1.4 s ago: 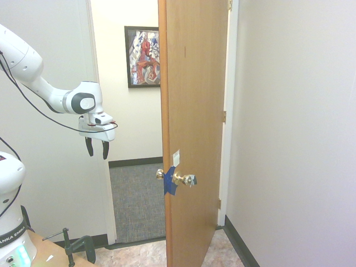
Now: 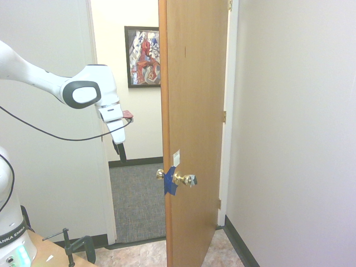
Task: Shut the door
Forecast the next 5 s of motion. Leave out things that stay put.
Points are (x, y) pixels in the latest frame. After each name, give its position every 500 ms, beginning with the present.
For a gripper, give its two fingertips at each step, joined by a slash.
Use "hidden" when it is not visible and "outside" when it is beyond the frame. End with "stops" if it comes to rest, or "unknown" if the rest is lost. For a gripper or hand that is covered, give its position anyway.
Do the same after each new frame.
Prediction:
wooden door with brass knob: (194, 127) (194, 127) (194, 127) (193, 127) (192, 127) (191, 127) (183, 126) (175, 125) (166, 122) (162, 117) (161, 116)
white gripper with black fingers: (118, 155)/(125, 164) (135, 171)/(132, 184) (159, 183)/(155, 198) (185, 187)/(189, 201) (189, 169)/(200, 180) (187, 168)/(198, 179) (172, 148)/(181, 156) (156, 129)/(164, 134) (143, 123)/(152, 125) (120, 123)/(132, 123) (122, 113)/(134, 112)

